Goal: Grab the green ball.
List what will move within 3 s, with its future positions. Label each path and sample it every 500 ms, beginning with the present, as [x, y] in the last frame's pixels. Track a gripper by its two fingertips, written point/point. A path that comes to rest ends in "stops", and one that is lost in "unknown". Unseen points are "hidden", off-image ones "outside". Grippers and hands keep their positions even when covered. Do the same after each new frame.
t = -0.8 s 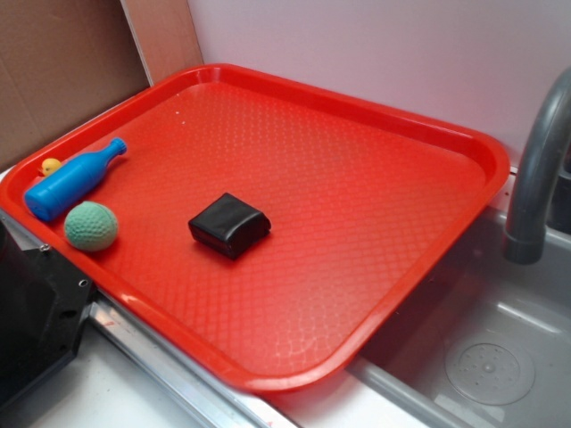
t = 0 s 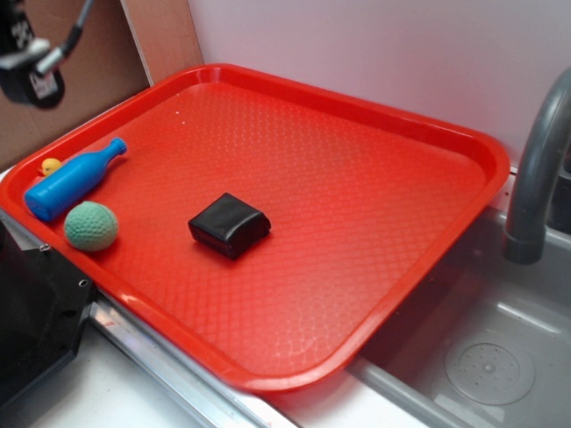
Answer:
green crocheted ball: [91, 226] [91, 226] [91, 217] [90, 194] [90, 171] [103, 29] hidden
robot's right gripper: outside/[47, 102] [9, 163]/[70, 172] [46, 219]/[105, 231] [85, 238]/[130, 251] [85, 181]/[113, 189] [100, 23]/[124, 28] outside

